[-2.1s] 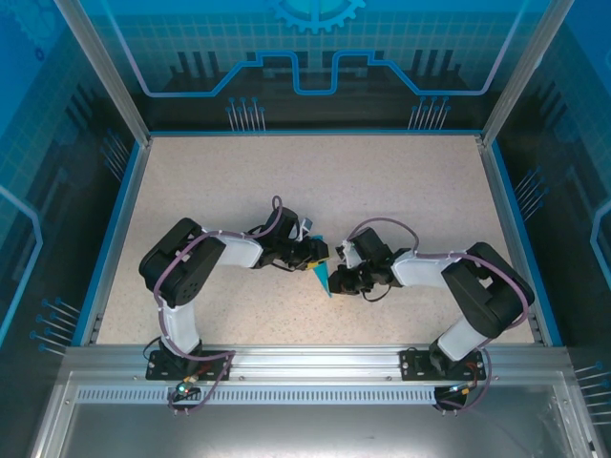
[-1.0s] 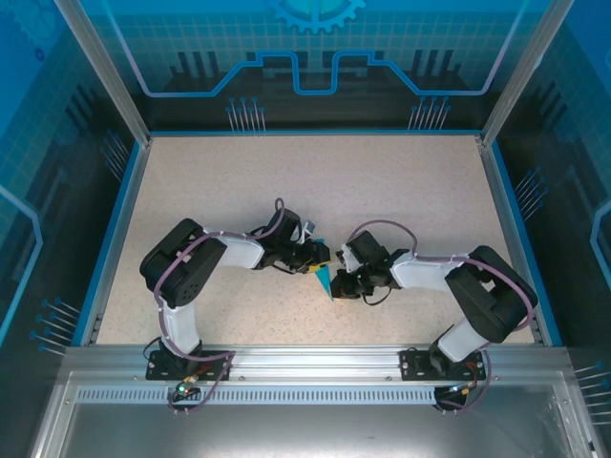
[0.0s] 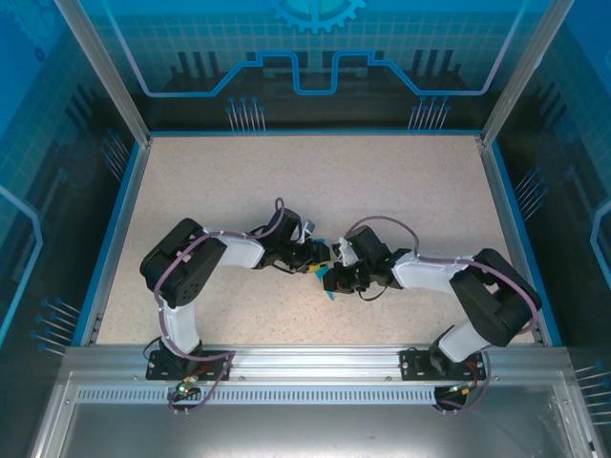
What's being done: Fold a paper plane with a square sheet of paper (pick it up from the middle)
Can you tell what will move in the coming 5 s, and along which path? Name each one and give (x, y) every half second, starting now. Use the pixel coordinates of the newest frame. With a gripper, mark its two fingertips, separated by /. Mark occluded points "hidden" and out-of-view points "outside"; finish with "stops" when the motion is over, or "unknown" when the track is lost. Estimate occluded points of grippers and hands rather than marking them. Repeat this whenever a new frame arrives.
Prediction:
robot's left gripper: (323, 265)/(331, 260) (323, 265)/(331, 261) (323, 265)/(331, 261) (324, 265)/(331, 260) (324, 265)/(331, 260) (324, 265)/(331, 261) (324, 265)/(331, 261) (324, 265)/(332, 261) (324, 265)/(333, 261) (324, 246)/(333, 244) (318, 260)/(325, 258)
robot's right gripper: (323, 287)/(324, 287) (323, 295)/(325, 296) (328, 300)/(330, 300) (324, 282)/(327, 283) (323, 285)/(325, 286) (326, 294)/(328, 294) (333, 300)/(335, 300) (321, 278)/(324, 279) stops

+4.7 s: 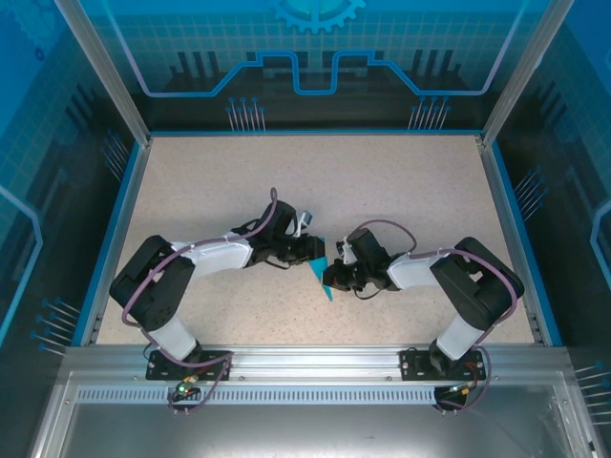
robot's left gripper: (319, 256)/(326, 254) (318, 261)/(325, 259) (318, 263)/(325, 261) (320, 263)/(327, 261) (320, 264)/(327, 261) (320, 247)/(330, 246) (317, 254)/(326, 253) (315, 255)/(323, 254) (315, 254)/(323, 252) (310, 244)/(318, 242) (306, 237)/(314, 234)

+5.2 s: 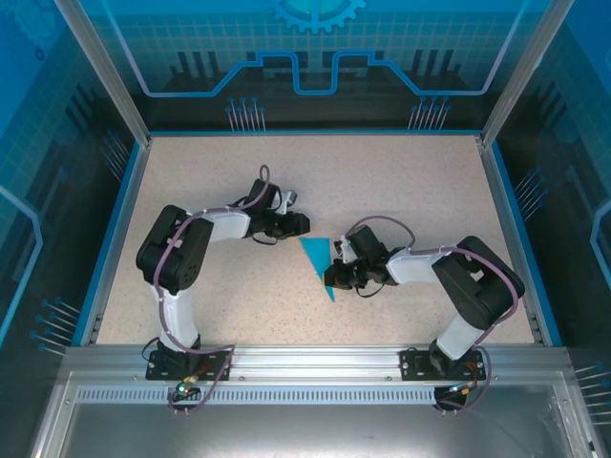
robot's left gripper: (301, 232)/(310, 229) (307, 231)/(316, 229) (316, 250)/(325, 248) (317, 253)/(325, 250) (317, 253)/(325, 251) (317, 253)/(325, 251) (317, 253)/(325, 251) (316, 253)/(325, 250) (317, 253)/(325, 250) (311, 245)/(320, 242) (298, 233)/(308, 228)
robot's right gripper: (325, 283)/(326, 283) (325, 283)/(325, 283) (325, 283)/(325, 283) (325, 283)/(326, 283) (316, 271)/(318, 272) (318, 278)/(321, 279) (325, 296)/(328, 297) (334, 295)/(338, 296) (319, 278)/(323, 279) (324, 285)/(326, 285) (322, 284)/(325, 285)

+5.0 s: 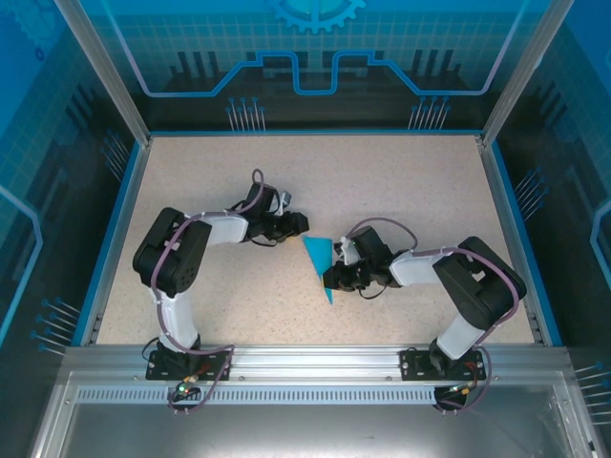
blue paper plane: (322, 260) (322, 260) (322, 260) (322, 260) (318, 268) (318, 268) (318, 268) (318, 268) (318, 268) (320, 256) (324, 241)
robot's left gripper: (298, 233)/(308, 228) (297, 238)/(319, 234) (303, 258)/(330, 256) (304, 262)/(317, 261) (300, 265)/(303, 265) (300, 265)/(303, 265) (300, 265)/(304, 264) (300, 265)/(304, 264) (300, 264)/(304, 264) (299, 265)/(304, 264) (289, 257)/(304, 255)
robot's right gripper: (322, 284)/(325, 285) (357, 254)/(367, 258) (358, 267)/(369, 271) (350, 273)/(362, 277) (329, 271)/(341, 273) (319, 270)/(331, 272) (315, 272)/(326, 274) (315, 276)/(324, 276) (316, 278)/(321, 278) (318, 279)/(322, 278) (325, 262)/(326, 262)

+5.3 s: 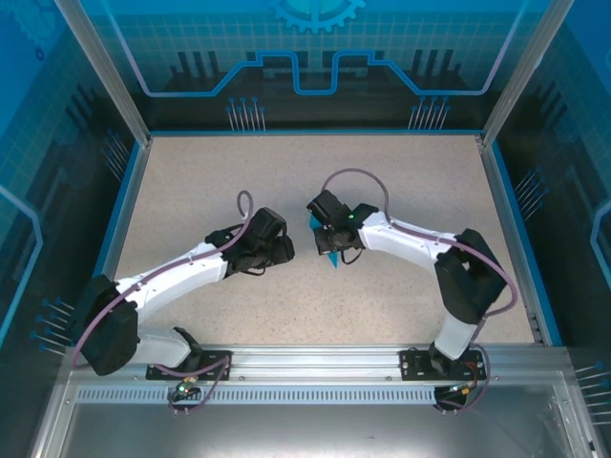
blue paper plane: (326, 232) (323, 235) (328, 233) (337, 228) (347, 223) (351, 219) stops
robot's left gripper: (270, 254)/(287, 250) (256, 258)/(273, 252) (259, 260)/(275, 254) (259, 261)/(276, 255) (259, 261)/(276, 255) (259, 262)/(277, 255) (258, 260)/(278, 253) (228, 241)/(260, 232) (175, 239)/(208, 226) (187, 224)/(219, 218) (197, 218)/(228, 216)
robot's right gripper: (329, 242)/(330, 242) (325, 244)/(327, 243) (326, 247)/(329, 247) (330, 243)/(332, 243) (352, 230)/(355, 230) (348, 230)/(355, 230) (355, 199)/(370, 199) (413, 201)/(449, 204) (418, 230)/(450, 233) (397, 217)/(428, 213) (401, 215)/(434, 214)

